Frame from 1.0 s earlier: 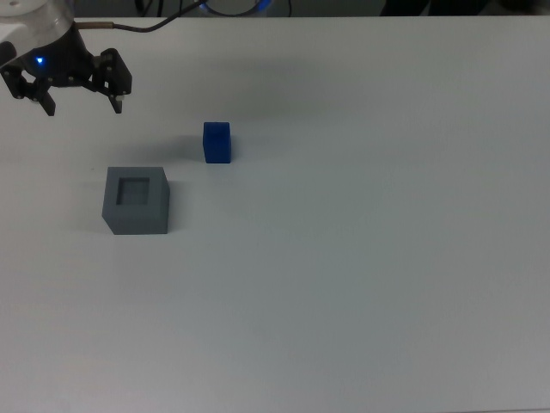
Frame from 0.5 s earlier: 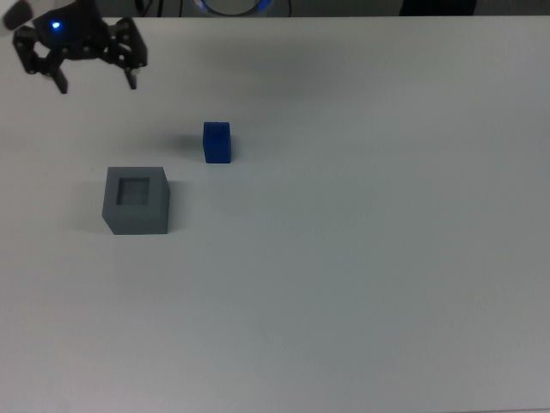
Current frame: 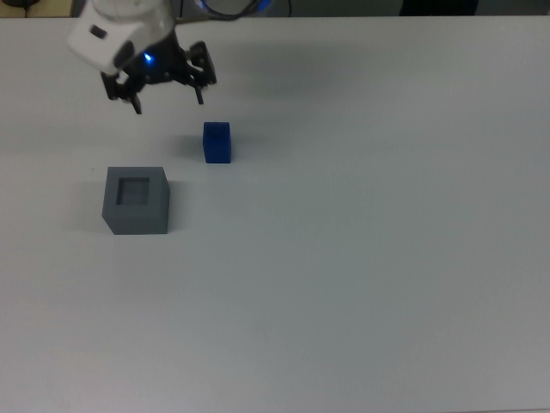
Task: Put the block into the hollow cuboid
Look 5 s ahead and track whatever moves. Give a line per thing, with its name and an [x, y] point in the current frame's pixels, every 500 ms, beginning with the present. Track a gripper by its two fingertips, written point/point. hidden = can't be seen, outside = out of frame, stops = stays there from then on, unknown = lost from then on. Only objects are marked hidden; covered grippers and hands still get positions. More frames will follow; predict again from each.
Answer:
blue block: [217, 143] [217, 143] [217, 143] [217, 143] [218, 146] [204, 154] [164, 160] [130, 174] [123, 177] [126, 178] [129, 176]
gripper: [143, 110]/[199, 101] [173, 117]/[223, 106] [181, 122]/[230, 111] [192, 137]/[238, 127] [204, 139]/[230, 133] [199, 144]/[225, 138] [147, 148]/[178, 145] [111, 163]/[142, 160] [108, 165]/[139, 162] [110, 166]/[141, 163] [114, 163]/[144, 159]

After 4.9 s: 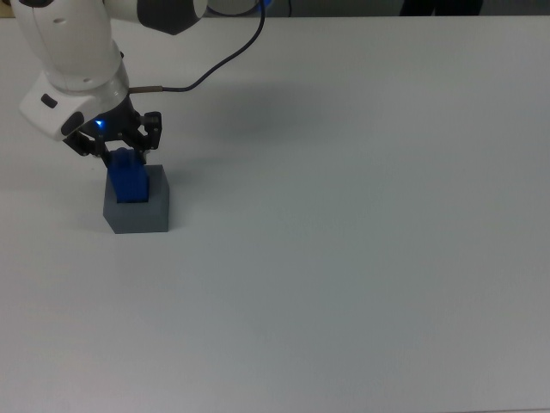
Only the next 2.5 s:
gripper: [113, 164]/[143, 161] [114, 162]/[146, 159] [99, 161]/[155, 155] [79, 149]/[139, 148] [57, 136]/[119, 138] [52, 134]/[115, 136]

